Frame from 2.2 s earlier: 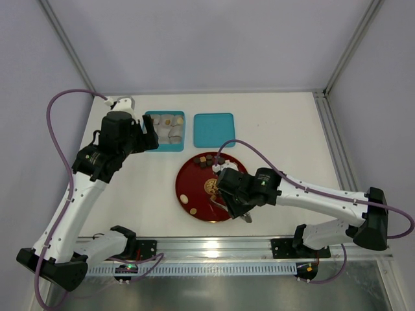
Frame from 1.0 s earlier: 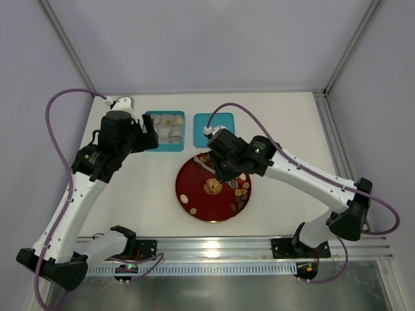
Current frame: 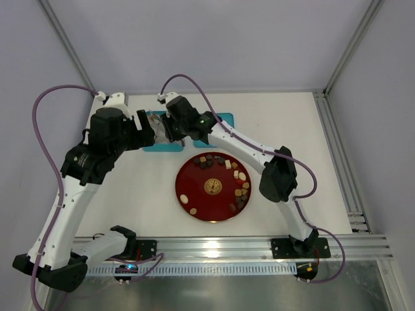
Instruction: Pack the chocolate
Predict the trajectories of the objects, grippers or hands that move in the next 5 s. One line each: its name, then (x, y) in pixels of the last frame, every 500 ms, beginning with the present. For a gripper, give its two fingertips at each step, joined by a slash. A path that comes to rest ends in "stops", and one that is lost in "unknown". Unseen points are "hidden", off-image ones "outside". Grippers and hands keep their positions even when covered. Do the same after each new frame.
metal tongs: (167, 128) (165, 134) (164, 135) (164, 134) (167, 131) (188, 137) (219, 164) (223, 179) (217, 178) stops
robot's right gripper: (167, 135)/(172, 132) (164, 143)/(170, 140) (163, 142)/(169, 139) (162, 142)/(169, 138) (165, 139)/(172, 135) (187, 138)/(194, 134) (222, 172)/(229, 169) (223, 187)/(229, 184) (217, 185)/(223, 183) stops

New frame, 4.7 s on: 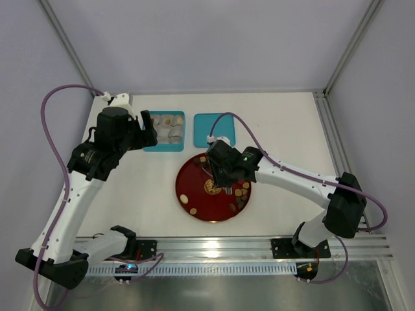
metal tongs: (216, 178) (215, 179) (215, 179) (216, 178) (219, 176) (214, 166) (197, 148) (180, 139) (175, 140) stops
dark square chocolate: (203, 165) (203, 165) (203, 165) (205, 164) (208, 163) (202, 153) (185, 134) (168, 126) (162, 129) stops
robot's right gripper: (216, 184)/(223, 182) (214, 184)/(222, 182) (215, 184)/(221, 182) (216, 183)/(221, 182) (218, 181)/(224, 179) (216, 177)/(221, 175) (200, 150)/(205, 148) (179, 144)/(184, 142) (175, 145)/(180, 143) stops

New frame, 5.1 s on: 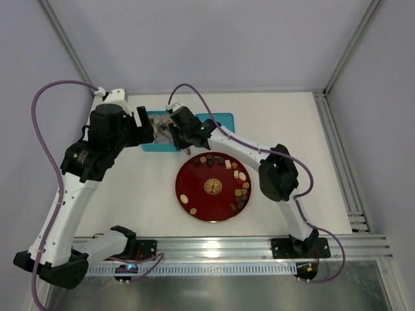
metal tongs: (174, 139) (174, 139) (174, 139) (174, 139) (175, 138) (202, 145) (224, 162) (228, 174) (226, 176) stops
robot's right gripper: (175, 144)/(180, 142) (175, 144)/(181, 142) (175, 144)/(181, 142) (175, 146)/(182, 143) (176, 144)/(183, 141) (201, 145)/(208, 142) (228, 174)/(235, 172) (227, 181)/(234, 179) stops

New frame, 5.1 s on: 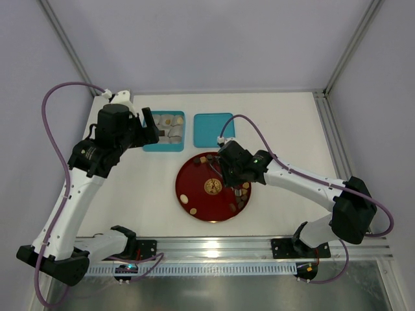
metal tongs: (224, 176) (226, 176) (228, 175) (226, 172) (215, 159) (192, 142) (185, 138) stops
dark rounded chocolate: (210, 163) (212, 164) (215, 162) (213, 158) (200, 145) (178, 131) (174, 130) stops
robot's right gripper: (224, 183)/(231, 181) (226, 182)/(232, 180) (228, 182)/(234, 180) (227, 178)/(233, 177) (217, 166)/(223, 164) (190, 145)/(196, 143) (187, 144)/(192, 143) stops

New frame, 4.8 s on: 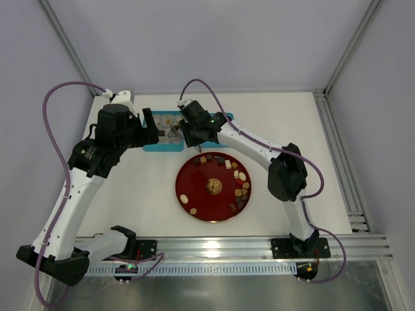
metal tongs: (185, 138) (185, 138) (185, 138) (185, 138) (185, 136) (202, 127) (246, 116) (274, 137) (273, 145) stops
robot's left gripper: (136, 134)/(158, 131) (136, 134)/(158, 131) (136, 134)/(158, 131) (136, 134)/(158, 131) (136, 134)/(158, 131) (136, 134)/(158, 131) (138, 134)/(160, 131) (145, 132)/(166, 129) (149, 137)/(169, 134) (151, 138)/(171, 136) (153, 141)/(173, 139)
robot's right gripper: (187, 143)/(194, 141) (187, 143)/(194, 141) (187, 143)/(194, 141) (187, 143)/(194, 140) (187, 143)/(194, 140) (188, 136)/(196, 134) (246, 121)/(255, 121) (272, 140)/(280, 142) (270, 152)/(279, 155) (268, 155)/(278, 158) (268, 156)/(280, 159)

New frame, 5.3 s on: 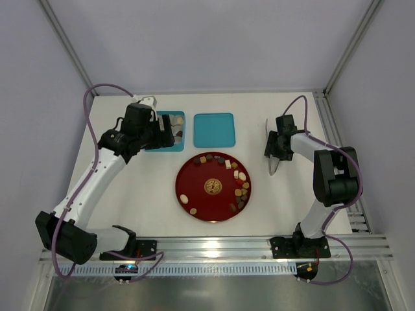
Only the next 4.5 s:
robot's left gripper: (154, 142)/(174, 140) (156, 143)/(175, 141) (161, 140)/(180, 138) (183, 124)/(199, 123) (192, 121)/(205, 121) (191, 130)/(202, 130) (194, 133)/(200, 133) (198, 133)/(198, 133) (198, 133)/(198, 133) (200, 129)/(200, 129)
robot's right gripper: (268, 156)/(281, 159) (266, 156)/(283, 160) (268, 149)/(286, 154) (263, 138)/(281, 144) (257, 138)/(275, 143) (255, 136)/(272, 141) (250, 136)/(267, 141) (244, 135)/(259, 140) (238, 136)/(252, 142) (233, 137)/(247, 143)

